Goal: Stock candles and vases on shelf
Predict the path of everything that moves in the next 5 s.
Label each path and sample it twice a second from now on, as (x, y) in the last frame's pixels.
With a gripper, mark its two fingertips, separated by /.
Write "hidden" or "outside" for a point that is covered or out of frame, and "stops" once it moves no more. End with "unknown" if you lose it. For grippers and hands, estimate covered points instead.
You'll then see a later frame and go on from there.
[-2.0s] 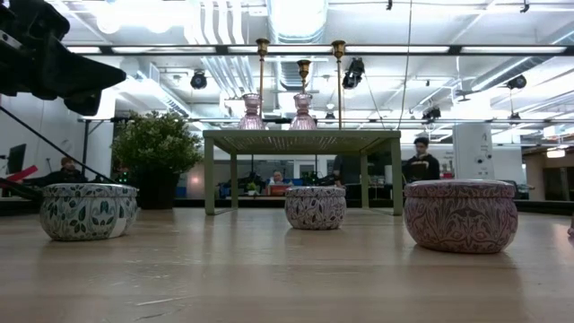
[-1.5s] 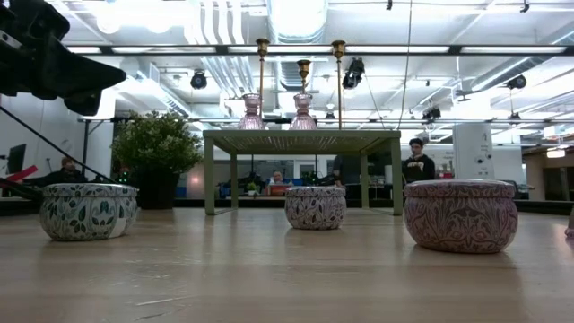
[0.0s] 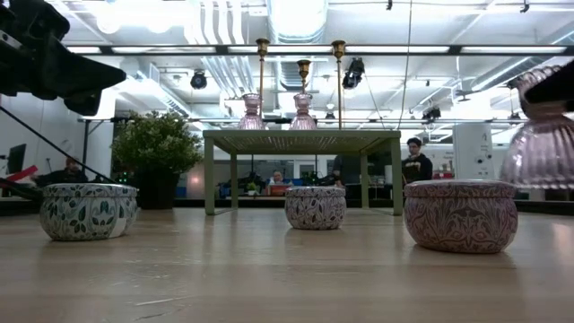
pink ribbed glass vase: (547, 130) (496, 94) (460, 71) (433, 63) (412, 64) (388, 74) (366, 78) (359, 89) (353, 101) (348, 112) (344, 114)
robot's right gripper: (526, 100)/(523, 109) (478, 67)/(480, 76) (442, 45)/(449, 53) (423, 41)/(432, 48) (398, 46)/(408, 50) (374, 58)/(383, 61) (354, 62)/(363, 65) (346, 73)/(355, 77) (345, 84)/(352, 87) (337, 104)/(345, 107) (333, 108)/(341, 111)

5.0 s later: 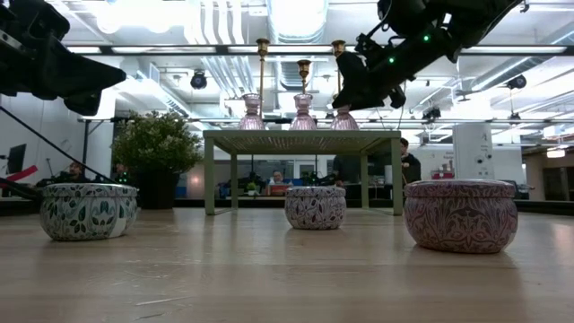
robot's right gripper: (333, 108)/(341, 111) (333, 108)/(342, 111) (332, 96)/(344, 102) (344, 60)/(355, 73) (355, 10)/(347, 41) outside/(350, 34) (394, 4)/(362, 56) (439, 36)/(389, 91) (475, 119)/(416, 149) (494, 191)/(429, 194) (497, 225)/(432, 214)

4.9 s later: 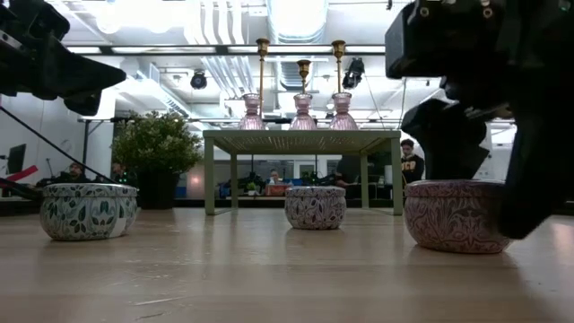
pink patterned candle tin: (460, 216) (460, 216) (448, 200) (400, 116) (368, 40) (354, 48) (354, 69) (357, 89) (358, 101) (356, 109) (354, 117)
robot's right gripper: (506, 230)/(436, 218) (479, 219)/(429, 210) (474, 214)/(426, 207) (418, 120)/(386, 138) (370, 15)/(354, 52) (349, 35)/(352, 60) (345, 71)/(356, 85) (350, 89)/(365, 99) (345, 107)/(362, 114) (342, 111)/(359, 118) (343, 115)/(360, 121)

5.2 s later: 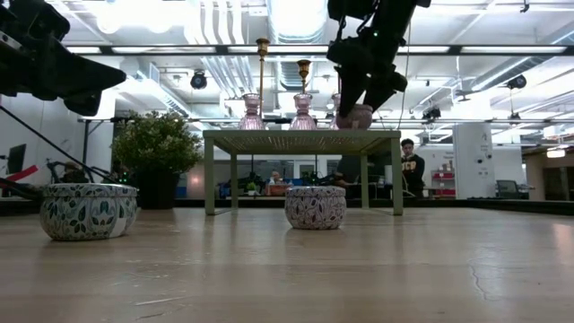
white and purple floral candle tin: (316, 208) (316, 208) (316, 208) (316, 208) (316, 208) (316, 208) (316, 208) (316, 208) (319, 208) (343, 209) (343, 209)
robot's right gripper: (343, 116)/(360, 121) (341, 122)/(358, 126) (340, 121)/(359, 127) (336, 104)/(355, 112) (324, 68)/(340, 84) (319, 30)/(325, 55) (315, 39)/(312, 62) (315, 124)/(304, 135) (318, 196)/(302, 189) (326, 183)/(308, 179) (353, 203)/(330, 197)

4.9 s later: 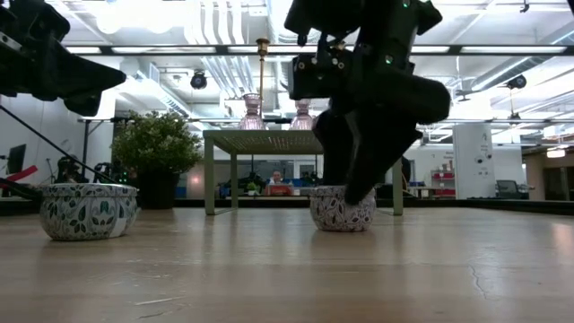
white and purple floral candle tin: (343, 209) (343, 209) (343, 209) (343, 209) (342, 209) (328, 174) (310, 131) (299, 103) (310, 110) (311, 112) (311, 115)
robot's right gripper: (351, 199)/(329, 194) (347, 205)/(326, 199) (347, 207)/(326, 201) (350, 214)/(329, 208) (346, 213)/(330, 208) (322, 172)/(309, 174) (293, 96)/(295, 111) (287, 95)/(300, 109) (299, 105)/(312, 115) (298, 109)/(312, 117) (300, 114)/(314, 120)

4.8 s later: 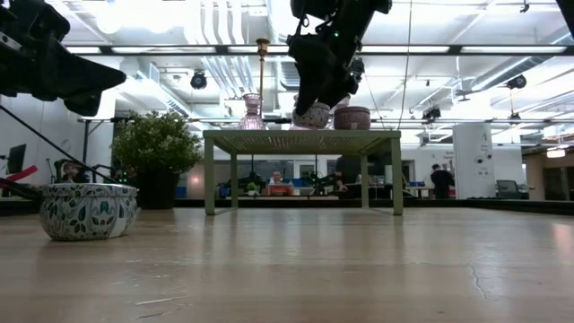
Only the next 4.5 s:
robot's right gripper: (300, 114)/(314, 120) (299, 116)/(313, 121) (299, 116)/(313, 121) (298, 119)/(313, 124) (295, 117)/(311, 123) (295, 116)/(310, 122) (296, 112)/(311, 118) (300, 86)/(314, 95) (309, 24)/(316, 39) outside

